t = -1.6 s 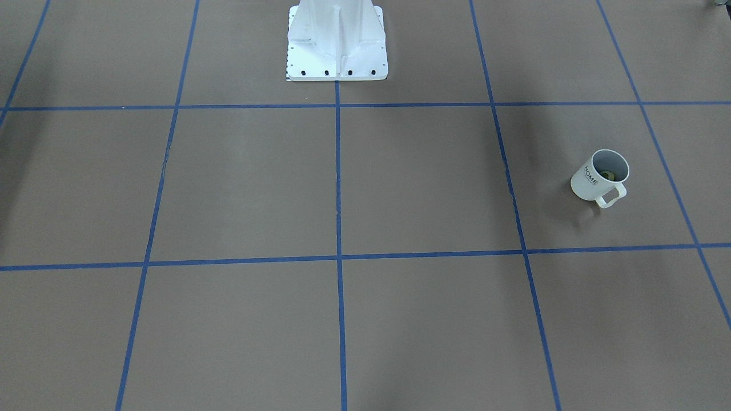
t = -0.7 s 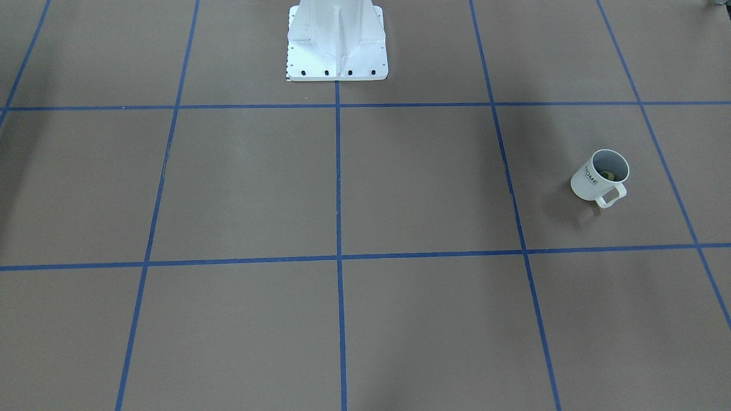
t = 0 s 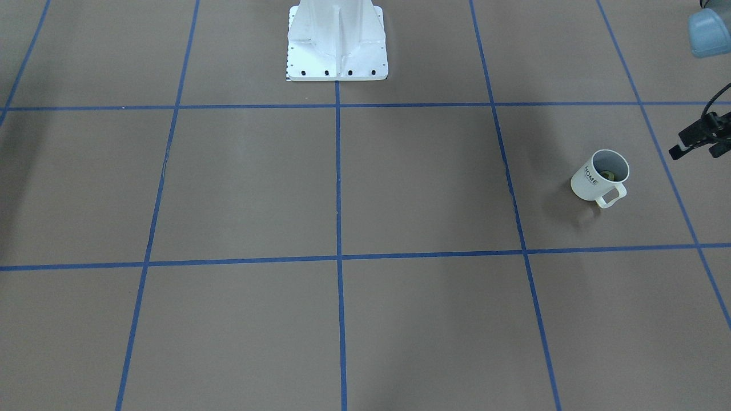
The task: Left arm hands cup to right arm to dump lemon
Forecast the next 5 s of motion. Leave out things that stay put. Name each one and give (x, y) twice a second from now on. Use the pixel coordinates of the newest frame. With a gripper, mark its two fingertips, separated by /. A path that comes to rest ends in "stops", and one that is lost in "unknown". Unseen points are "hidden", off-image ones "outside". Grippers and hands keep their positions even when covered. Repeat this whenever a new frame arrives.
white mug: (600, 178) (600, 178) (600, 178) (600, 178) (594, 183) (589, 188) (567, 203) (504, 224) (432, 243) (396, 243) (363, 238)
yellow-green lemon: (604, 178) (604, 178) (604, 178) (604, 178) (599, 182) (595, 187) (573, 202) (507, 224) (432, 244) (395, 244) (362, 241)
robot's left gripper: (711, 155)/(674, 156) (670, 164)/(633, 170) (646, 165)/(610, 171) (639, 166)/(605, 171) (621, 171)/(614, 172) (608, 176)/(606, 176) (592, 193)/(590, 193) (533, 207)/(531, 208) (451, 229)/(449, 231) (408, 234)/(406, 236) (380, 223)/(378, 224)
robot's right gripper: outside outside outside outside outside outside outside (35, 199)/outside (175, 204)/(123, 232) (239, 176)/(195, 212) (294, 160)/(253, 191)

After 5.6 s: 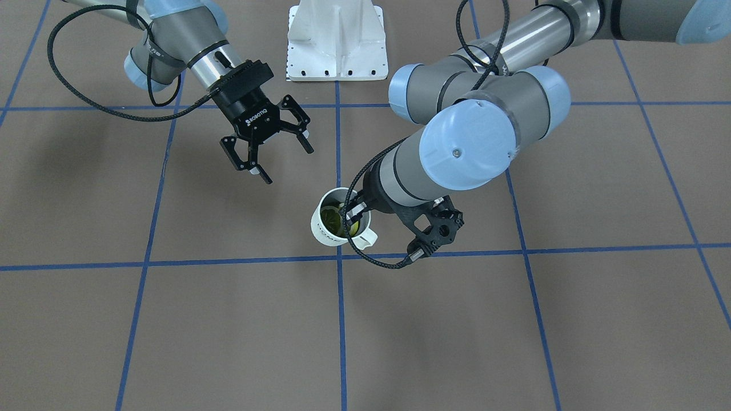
white mug: (340, 218) (327, 207) (313, 195) (302, 187) (297, 181) (294, 175) (292, 172) (291, 169) (284, 170) (266, 177) (249, 183)
yellow-green lemon: (339, 220) (326, 209) (312, 197) (301, 189) (296, 182) (293, 176) (291, 173) (290, 171) (282, 172) (265, 178) (248, 185)
robot's left gripper: (357, 203)/(356, 204) (339, 187)/(337, 188) (325, 178)/(324, 180) (317, 171)/(315, 173) (315, 167)/(313, 169) (311, 160)/(309, 161) (310, 158)/(308, 159) (308, 155)/(306, 156) (310, 152)/(302, 157) (327, 141)/(289, 162) (358, 162)/(315, 189)
robot's right gripper: (311, 152)/(273, 181) (312, 155)/(274, 183) (311, 157)/(273, 185) (311, 158)/(272, 186) (310, 160)/(271, 188) (309, 161)/(271, 188) (309, 161)/(270, 189) (309, 161)/(271, 188) (311, 162)/(275, 188) (308, 164)/(273, 188) (275, 178)/(237, 200)

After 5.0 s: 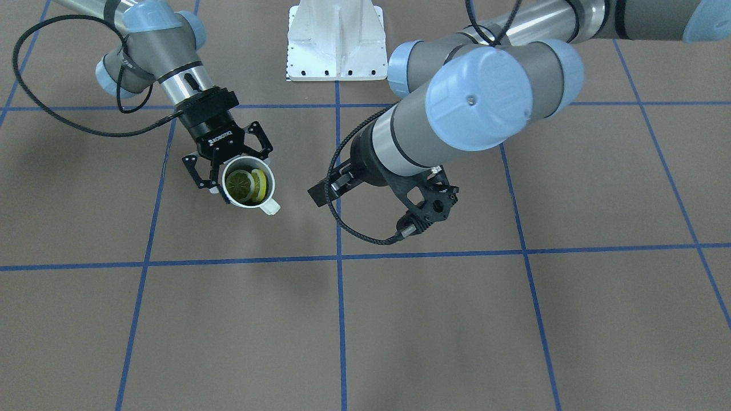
robot's left gripper: (361, 164)/(319, 192) (407, 188)/(368, 221) (460, 191)/(423, 215) (469, 187)/(432, 209) stops
robot's right gripper: (269, 181)/(231, 202) (128, 219)/(75, 233) outside outside outside outside outside outside outside outside outside

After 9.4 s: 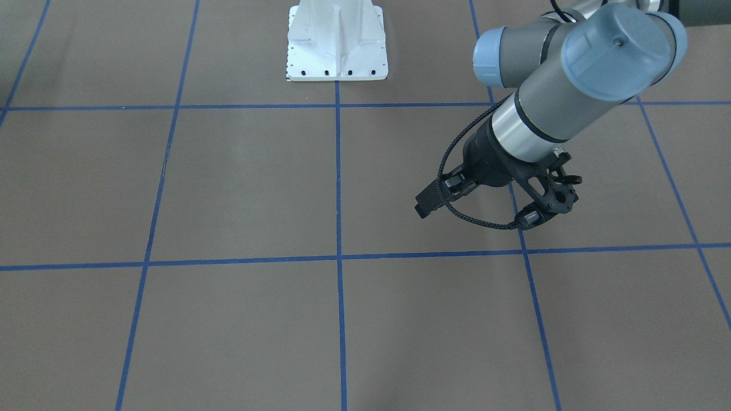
white mug: hidden hidden hidden hidden hidden hidden hidden hidden (96, 252) (137, 234) (200, 206)
robot's left gripper: (460, 193)/(421, 212) (460, 193)/(421, 213) (458, 192)/(418, 212) (457, 194)/(418, 213) (460, 198)/(420, 215) (458, 199)/(417, 215) (452, 198)/(411, 214) (448, 197)/(406, 212) (427, 188)/(384, 201) (405, 178)/(361, 190) (379, 166)/(334, 177)
robot's right gripper: outside outside outside outside outside outside outside outside (110, 256)/(51, 273) (186, 228)/(133, 240) (252, 201)/(206, 209)

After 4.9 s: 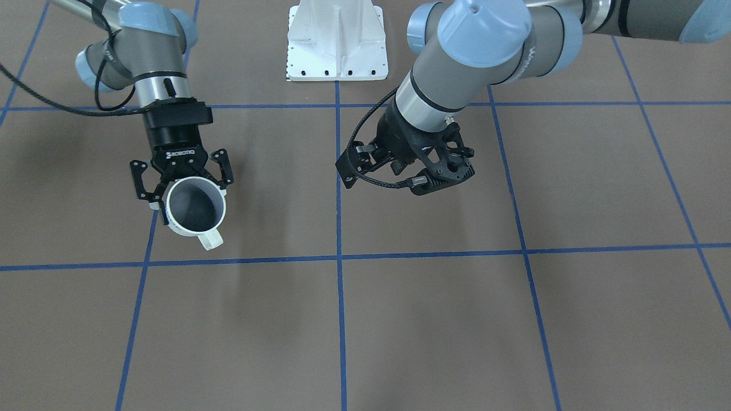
white mug: (195, 208) (220, 197) (246, 186) (264, 178) stops
robot's left gripper: (384, 168)/(338, 179) (371, 163)/(325, 174) (351, 166)/(305, 173) (335, 161)/(289, 165) (322, 157)/(280, 160) (315, 166)/(276, 170) (304, 170)/(281, 172) (297, 171)/(282, 172) (294, 170)/(281, 171) (290, 170)/(287, 170) (292, 171)/(290, 171)
robot's right gripper: (240, 206)/(193, 215) (273, 190)/(228, 196) (280, 186)/(236, 192) stops

